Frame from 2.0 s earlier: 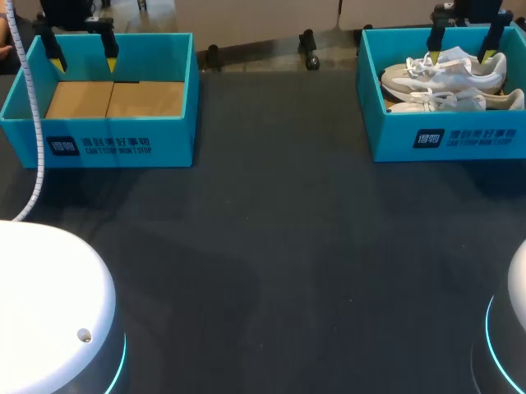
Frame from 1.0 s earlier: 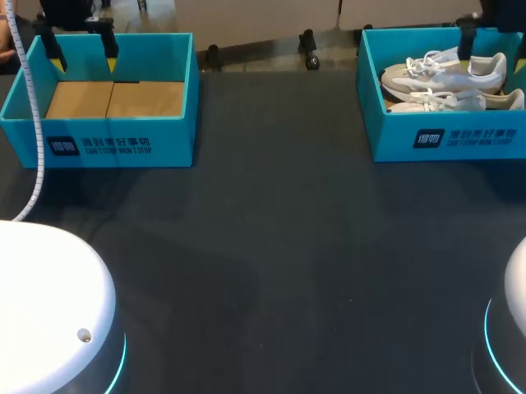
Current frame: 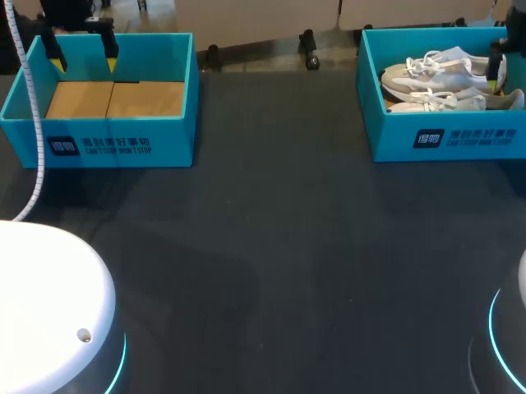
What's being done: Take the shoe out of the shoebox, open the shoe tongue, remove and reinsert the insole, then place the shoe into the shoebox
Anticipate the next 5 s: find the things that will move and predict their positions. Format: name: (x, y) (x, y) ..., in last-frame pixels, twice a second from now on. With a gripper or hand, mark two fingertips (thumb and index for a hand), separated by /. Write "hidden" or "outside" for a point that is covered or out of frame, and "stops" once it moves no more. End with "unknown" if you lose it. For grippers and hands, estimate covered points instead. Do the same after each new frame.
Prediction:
white sneaker: (455, 108) (455, 108) (455, 108) (455, 108) (455, 106) (456, 98) (458, 81) (459, 60) (436, 57) (407, 67) (375, 96)
hand on the left: outside outside outside outside (144, 27)/(136, 37) (159, 26)/(150, 36) outside outside outside outside outside
hand on the right: outside outside outside outside outside outside outside (321, 5)/(319, 12) (329, 6)/(330, 12) outside outside
robot's right gripper: (495, 90)/outside (509, 98)/outside (509, 104)/outside (509, 110)/outside (509, 118)/(524, 117) (518, 109)/(523, 108) outside outside (510, 53)/(516, 52) (482, 66)/(488, 65) (452, 93)/(458, 92)

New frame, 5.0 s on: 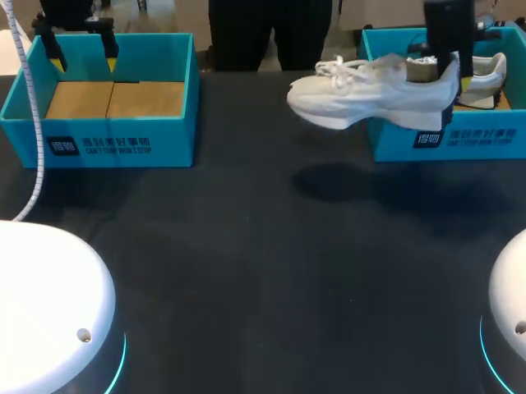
white sneaker: (375, 96) (336, 136) (302, 176) (290, 201) (288, 223) (287, 245) (288, 242) stops
hand on the left: outside (270, 2)/(260, 5) outside outside outside outside (238, 2)/(228, 7) (260, 5)/(248, 10) (229, 15)/(224, 27) (276, 63)/(271, 76) (234, 203)/(210, 225)
robot's right gripper: (452, 93)/(458, 92) (418, 131)/(424, 130) (384, 170)/(390, 170) (375, 192)/(380, 191) (367, 216)/(372, 215) (363, 231)/(369, 230) (364, 235)/(369, 234) (358, 228)/(377, 225) (344, 205)/(376, 193) (353, 194)/(399, 176) (342, 200)/(384, 175)

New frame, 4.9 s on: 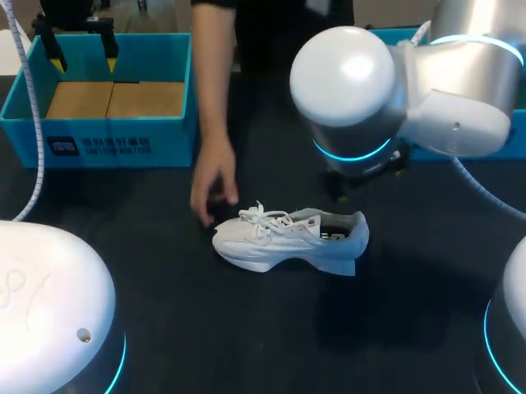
white sneaker: (290, 241) (292, 247) (294, 254) stops
hand on the left: (233, 202)/(209, 225) (235, 206)/(217, 224) (236, 210)/(225, 224) (289, 111)/(280, 126) (245, 31)/(236, 39) (243, 5)/(235, 4) (232, 7)/(230, 11) (227, 8)/(228, 16) (229, 9)/(228, 18) stops
hand on the right: outside outside outside outside (377, 4)/(384, 14) (355, 7)/(349, 14) (334, 6)/(327, 13) (322, 5)/(315, 12) (323, 4)/(317, 11) stops
robot's right gripper: (345, 194)/(389, 172) (354, 213)/(386, 176) (399, 226)/(409, 182) (430, 228)/(431, 185) (432, 230)/(432, 186) (448, 250)/(440, 208) (447, 258)/(439, 216) (458, 261)/(447, 220) (456, 260)/(447, 218) (448, 276)/(437, 234) (432, 266)/(426, 227)

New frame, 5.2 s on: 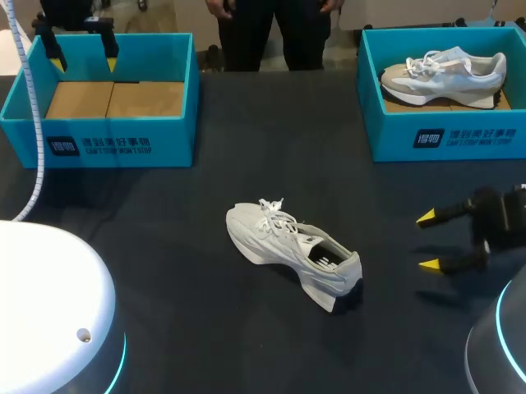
white sneaker: (294, 254) (294, 254) (294, 254) (294, 254) (294, 254) (295, 253) (296, 251) (301, 247) stops
robot's right gripper: (421, 265)/(419, 228) (397, 275)/(401, 238) (375, 286)/(385, 250) (361, 298)/(371, 261) (349, 297)/(361, 261) (339, 296)/(352, 261) (348, 288)/(353, 260) (362, 273)/(361, 246) (365, 269)/(363, 243) (363, 273)/(368, 236) (358, 273)/(369, 237)

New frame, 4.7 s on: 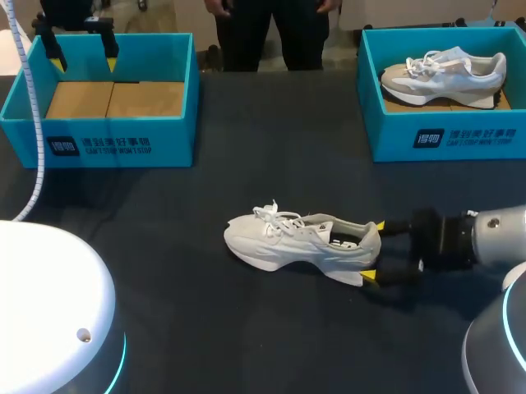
white sneaker: (302, 244) (302, 244) (302, 246) (302, 248) (301, 251) (293, 251) (284, 250) stops
hand on the left: (232, 7)/(229, 16) (232, 7)/(229, 16) (232, 8)/(229, 16) (232, 8)/(229, 16) (232, 8)/(229, 17) (232, 8)/(229, 17) (232, 8)/(229, 17) (232, 8)/(229, 16) (233, 5)/(230, 13) (239, 3)/(238, 10) (265, 2)/(266, 7)
robot's left gripper: (68, 69)/(110, 68) (68, 69)/(110, 68) (68, 69)/(110, 68) (68, 69)/(110, 68) (68, 69)/(110, 68) (68, 69)/(110, 68) (68, 69)/(110, 68) (68, 69)/(110, 68) (68, 69)/(110, 68) (65, 78)/(109, 74) (76, 99)/(123, 93)
robot's right gripper: (362, 274)/(369, 237) (356, 274)/(368, 239) (351, 275)/(361, 243) (354, 270)/(359, 240) (359, 268)/(359, 237) (352, 264)/(349, 234) (342, 264)/(341, 234) stops

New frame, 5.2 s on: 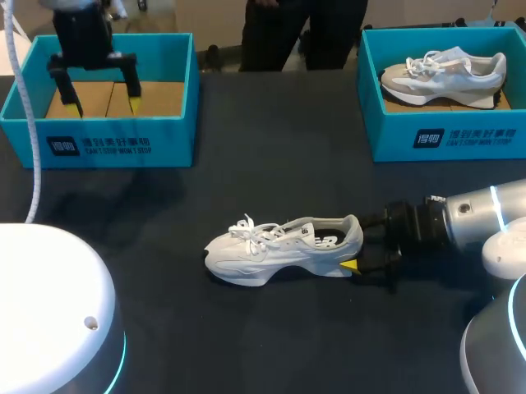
hand on the left: (275, 2)/(276, 6) (288, 3)/(287, 9) outside outside outside outside outside outside outside outside outside
robot's left gripper: (86, 118)/(133, 113) (122, 157)/(171, 153) (168, 179)/(217, 178) (201, 195)/(249, 196) (230, 211)/(277, 213) (252, 221)/(299, 226) (272, 222)/(317, 228) (274, 229)/(318, 236) (267, 230)/(310, 238) (257, 233)/(299, 241) (250, 228)/(295, 234)

